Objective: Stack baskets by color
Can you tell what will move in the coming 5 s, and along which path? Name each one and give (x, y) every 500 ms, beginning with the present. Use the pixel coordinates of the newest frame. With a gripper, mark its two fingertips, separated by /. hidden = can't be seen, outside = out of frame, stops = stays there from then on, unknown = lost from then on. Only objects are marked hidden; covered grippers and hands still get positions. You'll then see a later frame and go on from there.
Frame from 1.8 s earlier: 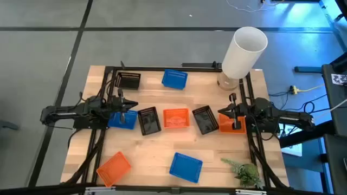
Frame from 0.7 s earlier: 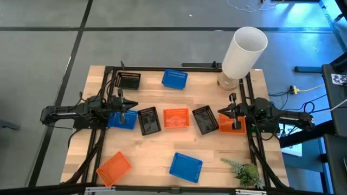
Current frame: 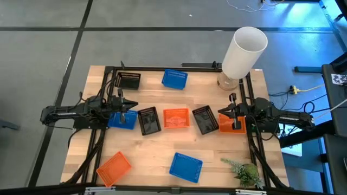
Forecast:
robot's left gripper: (138, 103)/(138, 103) (138, 103)/(138, 103) (131, 96)/(131, 96) (123, 107)/(123, 107) (125, 115)/(125, 115) (123, 118)/(124, 119) (139, 104)/(140, 107) (159, 79)/(161, 83) (166, 83)/(166, 86) (169, 83)/(169, 86) (167, 80)/(167, 83)
robot's right gripper: (218, 112)/(218, 111) (218, 111)/(218, 111) (219, 109)/(218, 109) (223, 100)/(223, 100) (223, 97)/(223, 96) (220, 96)/(220, 95) (220, 94)/(220, 93) (222, 90)/(222, 90) stops

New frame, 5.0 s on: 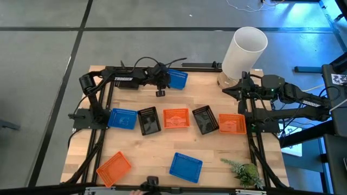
blue plastic basket: (175, 79) (174, 79) (173, 79) (168, 76) (155, 81) (137, 97) (127, 110) (125, 117) (129, 118) stops
robot's left gripper: (167, 80)/(167, 83) (165, 82)/(165, 85) (164, 80)/(165, 83) (162, 85)/(162, 85) (152, 87)/(152, 87) (126, 113)/(126, 113) (115, 125)/(115, 125) (117, 128)/(117, 128) (121, 126)/(121, 128) (128, 120)/(128, 122) (127, 116)/(127, 119)
robot's right gripper: (222, 91)/(222, 90) (222, 91)/(222, 90) (222, 91)/(222, 90) (222, 91)/(222, 90) (222, 91)/(222, 90) (222, 91)/(222, 90) (222, 100)/(222, 99) (222, 101)/(222, 101) (222, 101)/(222, 101) (220, 115)/(219, 115) (214, 138)/(214, 137)

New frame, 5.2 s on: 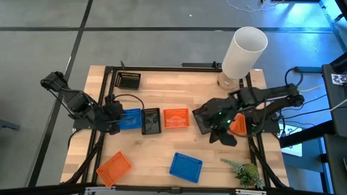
blue plastic basket: (186, 167) (186, 167) (186, 167) (186, 167) (185, 166) (181, 160) (177, 154) (174, 148) (171, 141) (167, 133) (167, 129)
robot's left gripper: (128, 114)/(128, 116) (128, 113)/(128, 115) (128, 113)/(128, 115) (128, 113)/(128, 115) (128, 113)/(129, 116) (128, 115)/(128, 117) (121, 130)/(121, 132) (114, 130)/(115, 132) (121, 123)/(122, 125) (133, 124)/(134, 126) (139, 126)/(140, 128)
robot's right gripper: (210, 144)/(210, 143) (197, 152)/(197, 152) (187, 155)/(188, 153) (184, 157)/(185, 154) (182, 157)/(183, 154) (180, 158)/(181, 155) (177, 152)/(177, 152) (159, 129)/(159, 129) (157, 122)/(157, 122) (158, 120)/(158, 120) (159, 118)/(159, 118)

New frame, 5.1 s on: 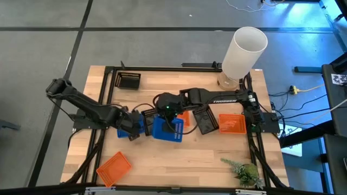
blue plastic basket: (130, 125) (130, 126) (130, 126) (130, 126) (139, 130) (143, 134) (144, 134) (144, 134) (144, 134) (143, 135) (141, 135)
blue plastic basket: (130, 126) (130, 126) (130, 127) (130, 127) (139, 131) (143, 134) (144, 134) (144, 134) (144, 134) (143, 135) (141, 135)
blue plastic basket: (168, 128) (156, 126) (140, 125) (139, 125) (143, 131) (143, 134) (144, 134) (144, 134) (144, 134) (143, 135) (141, 135)
black plastic basket: (152, 122) (152, 122) (153, 121) (153, 122) (161, 121) (164, 122) (164, 122) (164, 122) (164, 121) (163, 119) (170, 114)
orange plastic basket: (176, 118) (176, 118) (176, 118) (176, 118) (182, 115) stops
robot's left gripper: (136, 123)/(137, 125) (124, 110)/(125, 112) (116, 96)/(117, 98) (115, 95)/(116, 97) (115, 95)/(116, 97) (115, 96)/(116, 98) (113, 104)/(113, 107) stops
robot's right gripper: (159, 117)/(159, 117) (148, 115)/(148, 115) (131, 115)/(131, 115) (127, 116)/(127, 116) (134, 120)/(134, 120) (136, 124)/(135, 121) (144, 125)/(142, 121) (162, 133)/(159, 129) (168, 135)/(166, 132) (169, 134)/(168, 132) (171, 126)/(171, 126)

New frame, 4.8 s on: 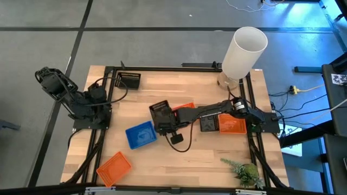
black plastic basket: (162, 114) (183, 113) (204, 112) (211, 114) (209, 118) (208, 120) (206, 121) stops
robot's right gripper: (168, 128)/(167, 128) (182, 123)/(182, 123) (209, 121)/(209, 121) (212, 129)/(212, 129) (210, 132)/(210, 130) (207, 132)/(207, 129) (205, 134)/(206, 131) (204, 133)/(204, 132) (203, 131)/(203, 129) (198, 132)/(198, 128) (198, 129)/(198, 128)

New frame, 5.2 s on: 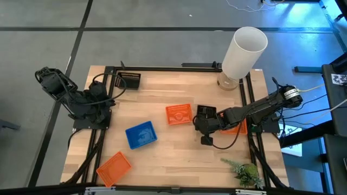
black plastic basket: (128, 81) (128, 81) (128, 81) (128, 81) (128, 81) (128, 81) (128, 81) (128, 79) (139, 75) (167, 80) (197, 102)
robot's left gripper: (116, 102)/(116, 105) (116, 102)/(116, 105) (122, 88)/(123, 89) (127, 83)/(129, 84) (137, 78)/(139, 79) (140, 80)/(142, 81) (139, 78)/(141, 80) (138, 83)/(139, 84) (142, 79)/(142, 79) (171, 91)/(171, 91) (200, 115)/(200, 115)
robot's right gripper: (198, 129)/(198, 128) (197, 129)/(197, 129) (196, 115)/(196, 115) (204, 104)/(204, 104) (205, 96)/(205, 96) (205, 92)/(205, 92) (206, 90)/(206, 90) (206, 90)/(206, 90) (215, 87)/(215, 87) (229, 98)/(229, 98) (237, 105)/(237, 105)

